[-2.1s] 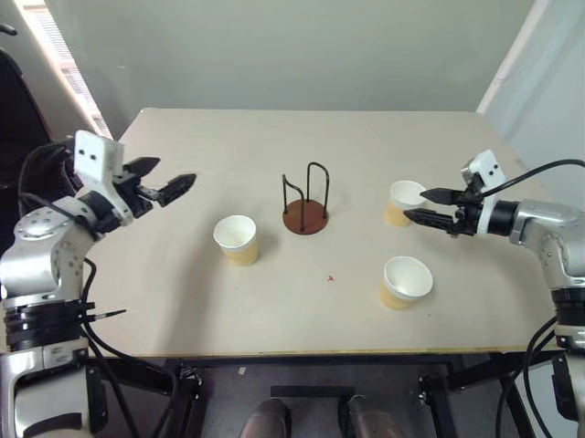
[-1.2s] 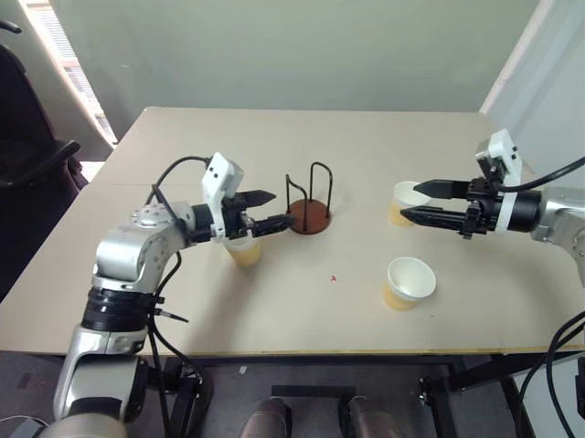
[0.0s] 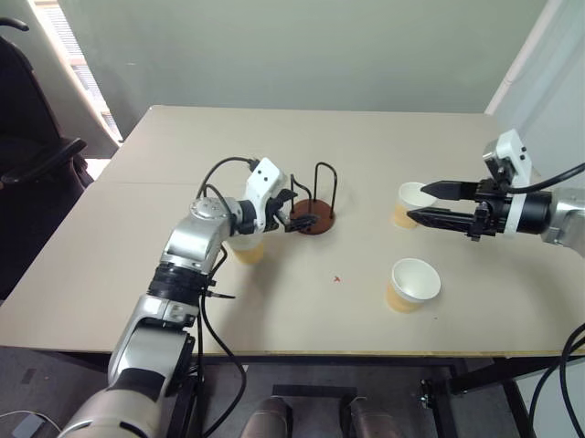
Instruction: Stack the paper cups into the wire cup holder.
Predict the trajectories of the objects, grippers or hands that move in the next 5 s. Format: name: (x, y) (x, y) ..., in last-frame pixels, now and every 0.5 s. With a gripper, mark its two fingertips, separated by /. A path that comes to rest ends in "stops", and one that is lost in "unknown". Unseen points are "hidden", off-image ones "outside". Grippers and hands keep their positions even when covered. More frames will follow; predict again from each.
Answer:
wire cup holder with wooden base: (310, 203) (311, 203) (317, 208) (324, 231) (344, 261) (341, 270) stops
yellow paper cup: (412, 204) (412, 204) (412, 204) (412, 204) (412, 204) (412, 204) (412, 204) (412, 204) (412, 204) (412, 202) (395, 194)
left gripper: (298, 193)/(318, 218) (308, 196)/(326, 218) (325, 204)/(332, 216) (332, 226)/(334, 229) (348, 260)/(348, 267) (333, 272)/(329, 295) (326, 255)/(320, 298) (303, 237)/(299, 281) (280, 215)/(281, 258) (270, 203)/(272, 245) (253, 188)/(255, 229)
right gripper: (420, 189)/(407, 214) (420, 191)/(406, 216) (420, 186)/(407, 213) (425, 179)/(416, 210) (446, 208)/(444, 245) (449, 214)/(448, 252) (444, 204)/(442, 241) (428, 182)/(424, 216) (417, 197)/(416, 223) (415, 201)/(413, 217) (403, 196)/(398, 209)

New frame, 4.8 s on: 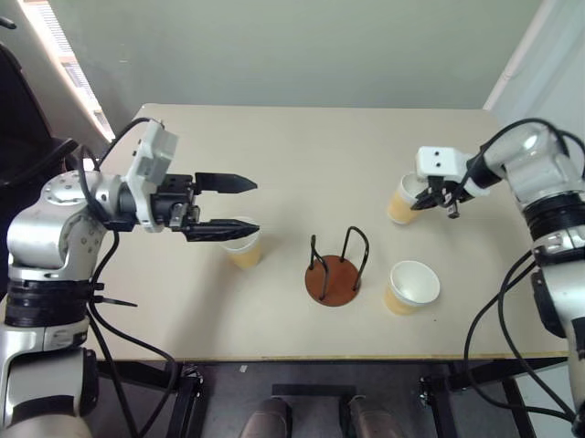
yellow paper cup: (410, 198) (371, 188) (354, 211) (333, 245) (327, 259) stops
yellow paper cup: (240, 241) (240, 241) (240, 241) (240, 241) (240, 241) (240, 241) (240, 241) (240, 241) (243, 236) (272, 199) (329, 197)
left gripper: (258, 186)/(261, 228) (246, 191)/(247, 231) (246, 195)/(247, 234) (246, 196)/(248, 235) (249, 187)/(257, 227) (238, 199)/(243, 244) (221, 223)/(223, 269) (228, 230)/(229, 272) (244, 237)/(246, 251) (271, 203)/(276, 214) (322, 195)/(329, 211)
right gripper: (415, 197)/(410, 208) (385, 194)/(378, 210) (366, 220)/(364, 232) (351, 233)/(360, 248) (342, 186)/(348, 231) (363, 164)/(362, 208) (364, 164)/(367, 214) (358, 167)/(364, 222) (357, 171)/(364, 226) (374, 165)/(379, 216) (411, 154)/(412, 203)

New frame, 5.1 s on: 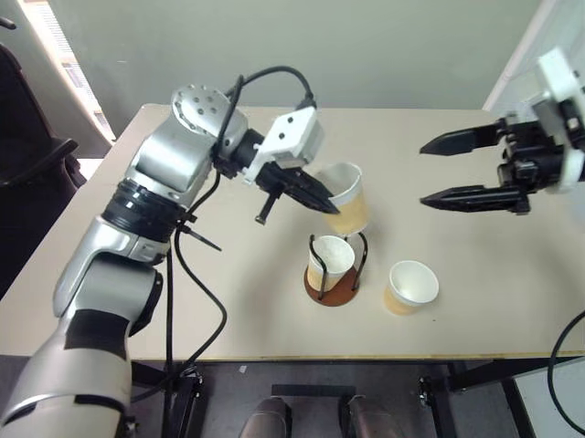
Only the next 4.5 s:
yellow paper cup: (342, 198) (344, 224) (343, 234) (339, 253) (338, 257) (338, 257) (338, 257) (338, 257) (334, 258) (331, 258)
yellow paper cup: (412, 286) (412, 286) (412, 286) (412, 286) (412, 286) (412, 286) (417, 288) (432, 222) (391, 218) (354, 220)
left gripper: (334, 195)/(340, 213) (337, 223)/(342, 240) (337, 236)/(333, 252) (353, 227)/(330, 262) (333, 198)/(316, 242) (290, 166)/(288, 214) (286, 163)/(286, 210) (267, 170)/(264, 216) (262, 178)/(255, 227) (260, 183)/(250, 234)
right gripper: (420, 151)/(420, 201) (434, 191)/(443, 243) (431, 189)/(440, 242) (431, 190)/(440, 243) (423, 222)/(429, 272) (409, 277)/(412, 325) (413, 292)/(416, 317) (436, 233)/(429, 244) (397, 229)/(392, 242) (362, 231)/(360, 245)

